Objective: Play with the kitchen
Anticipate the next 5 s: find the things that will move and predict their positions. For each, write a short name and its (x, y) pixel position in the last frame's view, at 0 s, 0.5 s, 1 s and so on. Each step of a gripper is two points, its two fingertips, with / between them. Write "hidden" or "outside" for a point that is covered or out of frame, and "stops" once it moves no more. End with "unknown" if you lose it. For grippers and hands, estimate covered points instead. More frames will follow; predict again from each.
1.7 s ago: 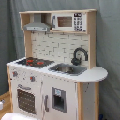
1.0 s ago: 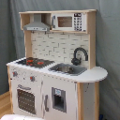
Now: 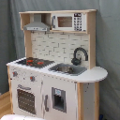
gripper: outside/(0, 93) outside/(3, 86) outside/(7, 78) (3, 67)/(11, 71) (5, 60)/(13, 64) (7, 52)/(15, 55) (10, 46)/(18, 49) (15, 43)/(24, 45) (21, 40)/(30, 42) (28, 38)/(37, 40) (33, 37)/(43, 39)

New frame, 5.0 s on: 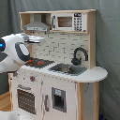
gripper: (33, 37)/(43, 39) (37, 35)/(47, 36) (40, 32)/(50, 33) (44, 30)/(54, 31) (47, 30)/(56, 30) (49, 29)/(58, 29) (50, 26)/(59, 26) (50, 27)/(59, 27) (50, 26)/(58, 27) (53, 27)/(53, 27) (51, 27)/(51, 27)

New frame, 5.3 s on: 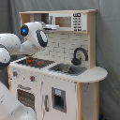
gripper: (51, 27)/(51, 27) (50, 27)/(50, 27) (49, 27)/(49, 27) (46, 27)/(52, 28) (43, 26)/(53, 27) (33, 20)/(44, 21) (22, 12)/(34, 14) (18, 9)/(29, 12) (17, 8)/(29, 11) (17, 7)/(28, 11) (16, 7)/(27, 12)

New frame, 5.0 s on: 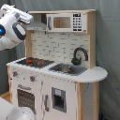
gripper: (16, 7)/(27, 12) (15, 7)/(26, 13) (15, 7)/(25, 14) (14, 8)/(24, 15) (13, 10)/(23, 17) (14, 10)/(22, 18) (14, 11)/(22, 19) (16, 11)/(23, 20) (18, 12)/(25, 22) (22, 12)/(27, 22) (25, 11)/(29, 22)

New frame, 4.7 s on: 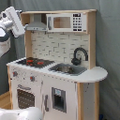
gripper: (23, 12)/(28, 22) (26, 11)/(30, 22) (30, 11)/(33, 22) (33, 11)/(37, 22) (38, 13)/(41, 24) (41, 17)/(42, 22) (49, 22)/(49, 22) (52, 23)/(52, 23) (53, 23)/(53, 23) (53, 23)/(53, 23) (54, 26)/(54, 26)

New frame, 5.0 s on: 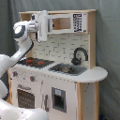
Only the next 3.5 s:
gripper: (54, 26)/(54, 26) (55, 27)/(55, 27) (56, 27)/(56, 27) (57, 29)/(57, 29) (58, 29)/(58, 29) (58, 29)/(58, 29) (57, 30)/(57, 30) (54, 29)/(54, 29)

